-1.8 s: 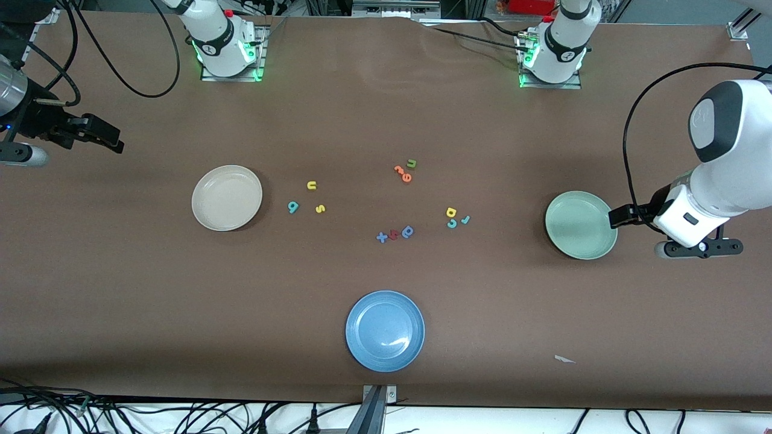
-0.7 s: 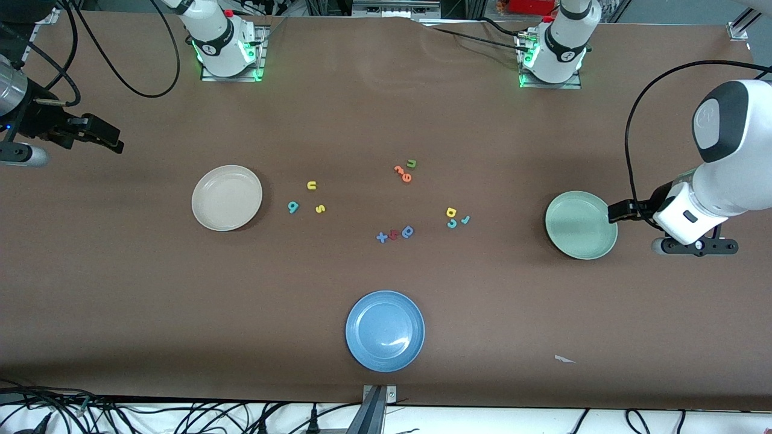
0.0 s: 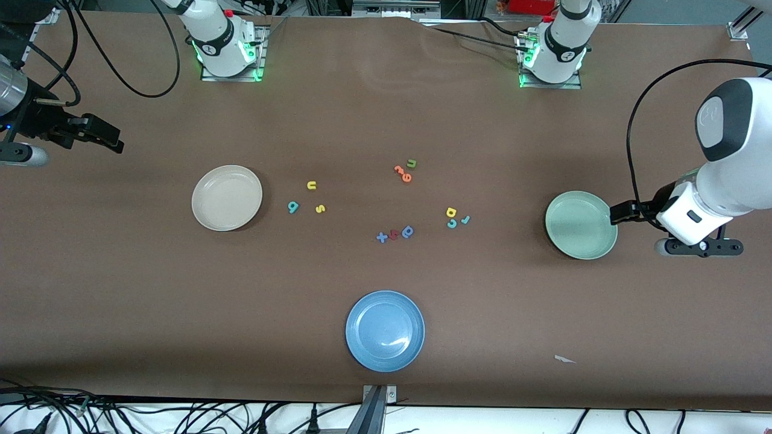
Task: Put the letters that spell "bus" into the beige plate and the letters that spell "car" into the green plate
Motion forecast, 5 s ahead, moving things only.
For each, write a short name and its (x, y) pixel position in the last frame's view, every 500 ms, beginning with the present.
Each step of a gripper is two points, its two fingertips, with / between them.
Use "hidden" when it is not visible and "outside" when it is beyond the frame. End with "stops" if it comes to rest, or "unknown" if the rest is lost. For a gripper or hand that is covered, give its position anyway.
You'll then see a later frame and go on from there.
robot's left gripper: (613, 220)/(655, 220) (616, 222)/(658, 222) (613, 218)/(656, 218) (611, 221)/(653, 221) (603, 221)/(645, 222) (573, 220)/(611, 222) (573, 220)/(611, 223) (549, 217)/(587, 217) (484, 218)/(518, 211) (445, 218)/(475, 209) (439, 223)/(467, 213)
robot's right gripper: (74, 145)/(120, 149) (74, 146)/(120, 150) (76, 145)/(121, 149) (78, 144)/(124, 147) (80, 144)/(126, 147) (80, 143)/(126, 147) (80, 143)/(126, 147) (80, 143)/(126, 147) (81, 142)/(126, 146) (81, 136)/(126, 139) (110, 159)/(153, 161)

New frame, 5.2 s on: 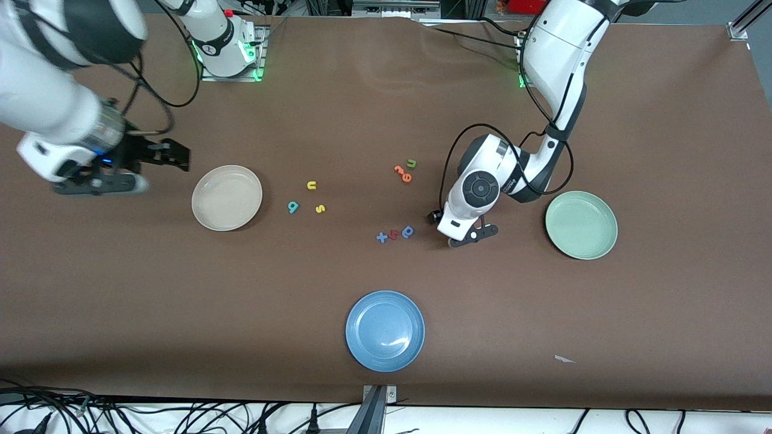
robot's left gripper: (438, 219)/(465, 210) (440, 216)/(458, 209) (442, 214)/(456, 209) (446, 213)/(455, 210) (504, 214)/(515, 211) (579, 219)/(590, 218) (575, 224)/(596, 222) (543, 229)/(575, 225) (482, 228)/(509, 222) (460, 227)/(483, 220) (457, 220)/(475, 214)
robot's right gripper: (142, 169)/(186, 167) (241, 196)/(279, 190) (285, 211)/(317, 209) (302, 210)/(324, 209) (307, 208)/(326, 207) (311, 210)/(327, 209) (312, 210)/(327, 209) (316, 209)/(325, 209) (297, 213)/(306, 212) (229, 203)/(238, 201) (210, 201)/(226, 198)

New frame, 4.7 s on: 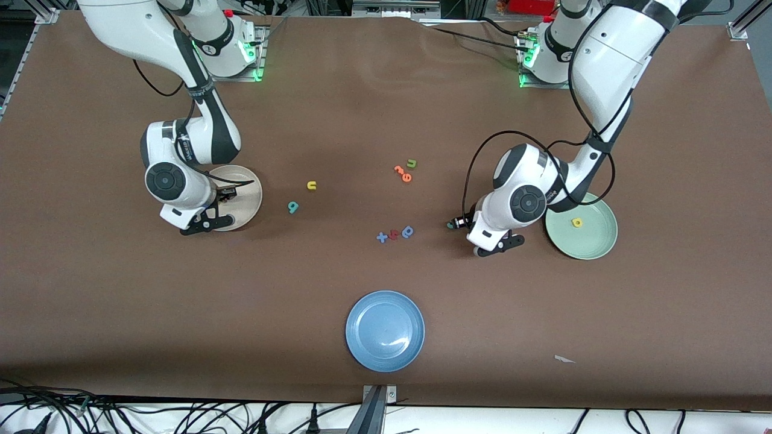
teal letter b: (293, 206) (293, 206) (293, 206) hidden (293, 209) (293, 209) (293, 210) (293, 211) hidden hidden (220, 186)
robot's left gripper: (458, 223)/(477, 217) (457, 219)/(474, 213) (458, 219)/(475, 214) (462, 219)/(471, 216) (490, 226)/(500, 223) (568, 221)/(579, 220) (575, 222)/(587, 221) (556, 229)/(587, 225) (493, 227)/(524, 218) (438, 226)/(465, 214) (438, 228)/(463, 217)
robot's right gripper: (214, 202)/(223, 200) (210, 203)/(236, 198) (269, 197)/(291, 199) (282, 204)/(299, 213) (285, 200)/(300, 208) (288, 201)/(302, 208) (292, 204)/(300, 208) (291, 206)/(299, 209) (242, 201)/(252, 204) (208, 185)/(217, 187) (212, 179)/(224, 181)

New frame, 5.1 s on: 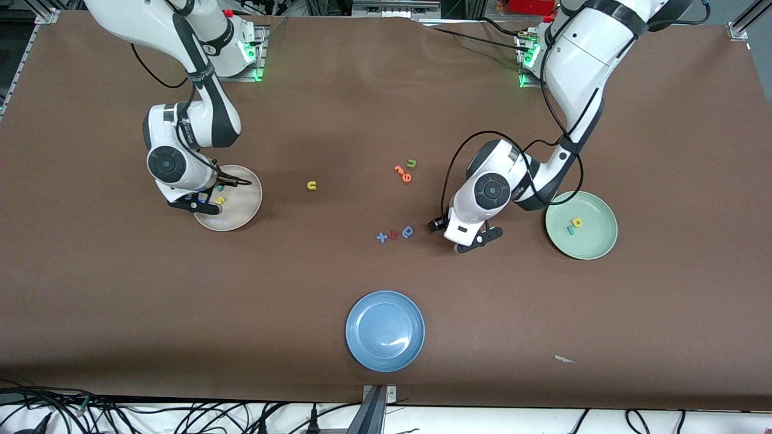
yellow letter u: (311, 184) (311, 184) (311, 184) (311, 184) (311, 184) hidden hidden (235, 200) stops
robot's left gripper: (436, 226)/(461, 215) (438, 225)/(458, 216) (442, 224)/(453, 219) (447, 226)/(455, 223) (501, 235)/(510, 232) (567, 226)/(577, 224) (587, 221)/(599, 220) (593, 231)/(627, 229) (626, 216)/(668, 215) (640, 208)/(684, 207) (651, 208)/(691, 207)
robot's right gripper: (212, 178)/(229, 182) (257, 176)/(286, 182) (290, 176)/(311, 177) (301, 183)/(318, 182) (305, 183)/(319, 182) (309, 183)/(317, 182) (306, 187)/(314, 187) (242, 196)/(251, 195) (229, 194)/(238, 193) (216, 195)/(244, 191) (169, 188)/(210, 183)

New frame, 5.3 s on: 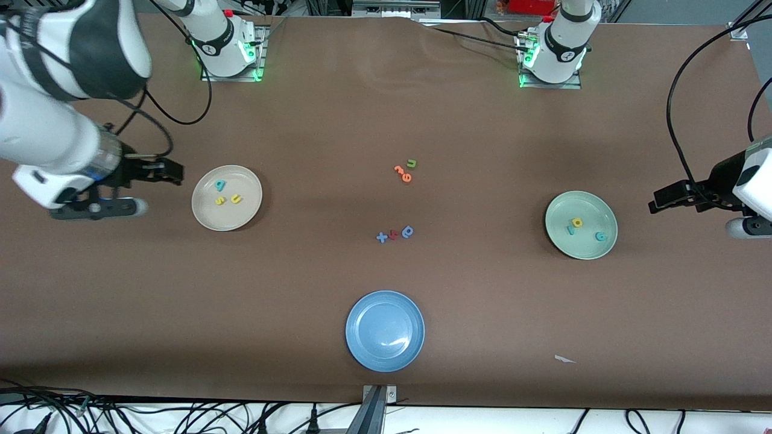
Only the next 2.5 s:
robot's left gripper: (652, 208)/(695, 207) (648, 207)/(692, 206) (650, 206)/(693, 205) (647, 206)/(690, 205) (640, 208)/(682, 207) (633, 213)/(674, 212)
robot's right gripper: (132, 183)/(178, 181) (90, 181)/(138, 181) (73, 148)/(119, 148) (76, 141)/(123, 142) stops

